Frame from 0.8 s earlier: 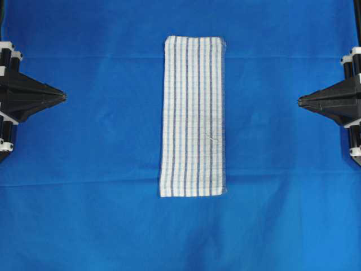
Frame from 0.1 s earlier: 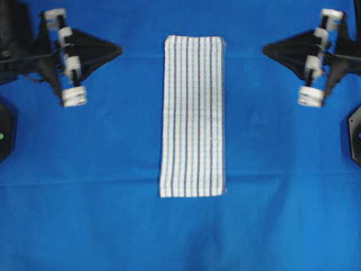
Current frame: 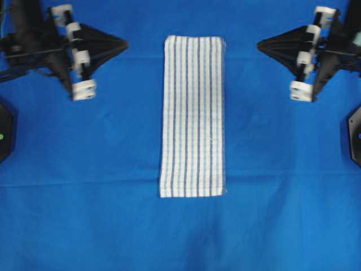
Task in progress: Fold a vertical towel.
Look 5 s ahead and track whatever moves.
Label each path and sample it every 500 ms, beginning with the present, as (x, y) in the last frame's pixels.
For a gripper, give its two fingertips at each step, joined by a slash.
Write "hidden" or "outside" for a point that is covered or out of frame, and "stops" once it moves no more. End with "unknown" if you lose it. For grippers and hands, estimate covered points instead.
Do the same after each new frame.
striped white towel: (193, 117) (193, 117) (193, 116) (194, 115) (193, 105) (193, 89) (193, 88) (193, 105) (193, 119) (193, 122) (192, 124)
robot's left gripper: (126, 42)/(128, 48) (152, 16)/(167, 45) (165, 25)/(180, 49) (173, 40)/(175, 44) (171, 27)/(174, 31) (173, 12)/(176, 17) (171, 15)/(174, 20) (171, 63)/(172, 69) (169, 117)/(169, 123) (168, 138)/(167, 144) (169, 139)/(168, 145)
robot's right gripper: (255, 52)/(259, 41) (224, 45)/(240, 20) (215, 53)/(230, 31) (218, 46)/(225, 36) (218, 36)/(225, 27) (219, 20)/(227, 11) (218, 11)/(226, 0) (221, 57)/(226, 45) (225, 112)/(228, 99) (221, 135)/(223, 123) (217, 137)/(220, 124)

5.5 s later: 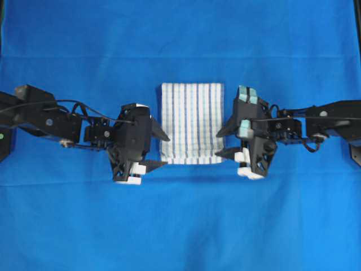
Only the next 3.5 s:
robot's left gripper: (169, 137)/(166, 165) (159, 124)/(154, 157) (114, 97)/(111, 134) (58, 96)/(54, 131) (51, 102)/(46, 134) stops
robot's right gripper: (217, 161)/(219, 130) (231, 154)/(230, 117) (283, 130)/(280, 89) (319, 127)/(316, 88) (314, 126)/(313, 90) stops

